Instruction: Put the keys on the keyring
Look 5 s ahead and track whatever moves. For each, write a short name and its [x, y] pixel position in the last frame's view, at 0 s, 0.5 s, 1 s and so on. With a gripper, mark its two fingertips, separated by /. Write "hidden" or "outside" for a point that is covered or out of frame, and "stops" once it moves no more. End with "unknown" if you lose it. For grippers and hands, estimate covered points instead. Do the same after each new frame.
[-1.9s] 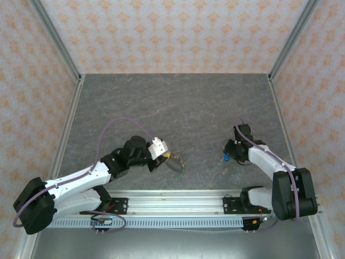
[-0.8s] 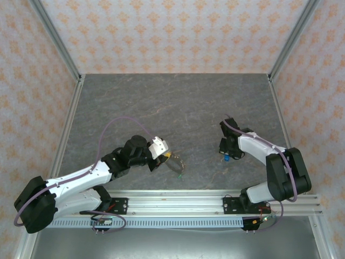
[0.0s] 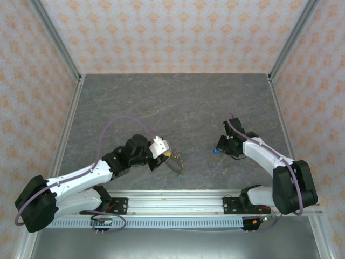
key with blue tag: [218, 151] [221, 152] [223, 152] [224, 152] [223, 151] [223, 151] [223, 151] [223, 151] hidden hidden [209, 143]
robot's right gripper: [223, 148]/[223, 148] [225, 151]/[226, 151] [230, 150]/[230, 150] [230, 151]/[232, 153] [229, 150]/[232, 152] [229, 150]/[231, 151] [229, 150]/[231, 151] [229, 151]/[230, 151] [230, 151]/[230, 151] [225, 143]/[225, 143] [213, 139]/[213, 139]

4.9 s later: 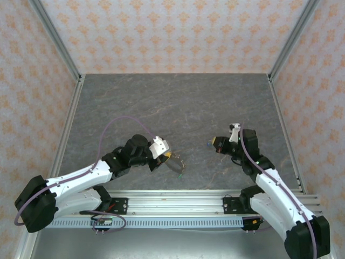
large metal keyring: [175, 163] [178, 170] [177, 169] [175, 167] [176, 167] [176, 167] [176, 167] [178, 166] [180, 165] [179, 167] [178, 169]
key with green tag: [181, 175] [185, 183] [180, 183] [174, 183] [174, 184] [174, 185] [174, 186] [179, 183] [185, 179] [182, 183] [176, 188]
key with blue tag: [209, 143] [206, 142] [197, 152] [187, 162] [183, 163] [181, 163] [179, 163] [180, 162] [181, 161] [180, 163] [179, 167]
robot's left gripper: [170, 154]/[170, 154] [173, 161]/[173, 161] [175, 162]/[175, 162] [175, 162]/[175, 162] [175, 161]/[175, 161] [175, 161]/[175, 161] [175, 161]/[175, 161] [175, 160]/[175, 160] [175, 159]/[175, 159] [176, 160]/[176, 160] [177, 163]/[177, 163]
robot's right gripper: [214, 139]/[214, 139] [209, 139]/[209, 139] [196, 150]/[196, 150] [186, 160]/[186, 160] [183, 162]/[183, 162] [180, 160]/[180, 160] [178, 160]/[178, 160] [181, 155]/[181, 155] [182, 156]/[182, 156] [185, 158]/[186, 155] [183, 165]/[184, 162]

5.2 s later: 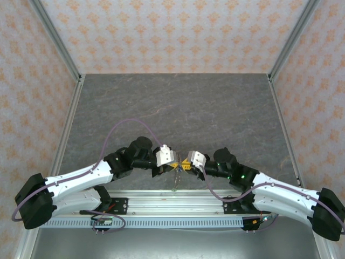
large metal keyring: [177, 170] [179, 171] [180, 172] [180, 170] [180, 168] [180, 166] [180, 164] stops
key with green tag: [174, 188] [179, 190] [183, 190] [183, 188] [182, 185] [181, 183] [181, 181] stops
key with blue tag: [180, 168] [180, 168] [180, 169] [180, 167] [180, 165] [181, 163] [180, 160] stops
robot's left gripper: [177, 164]/[177, 164] [177, 166]/[177, 166] [177, 166]/[177, 166] [178, 165]/[178, 165] [177, 163]/[177, 164] [178, 159]/[178, 159] [178, 156]/[178, 156] stops
robot's right gripper: [183, 165]/[183, 163] [181, 164]/[181, 162] [183, 165]/[183, 162] [181, 165]/[182, 163] [181, 163]/[181, 163] [181, 157]/[181, 157] [179, 156]/[180, 154] [180, 154]/[180, 154] [179, 154]/[179, 154] [179, 155]/[180, 152] [181, 155]/[181, 151]

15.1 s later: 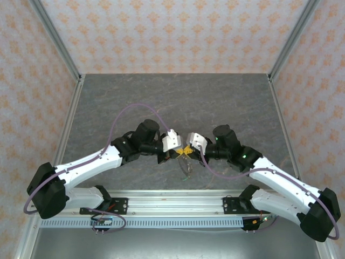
robot's right gripper: [185, 151]/[185, 151] [184, 149]/[184, 149] [184, 150]/[184, 149] [184, 151]/[184, 149] [184, 151]/[184, 151] [185, 151]/[185, 151] [185, 152]/[185, 150] [184, 154]/[184, 152] [184, 154]/[184, 152] [186, 153]/[187, 151] [193, 152]/[194, 149]

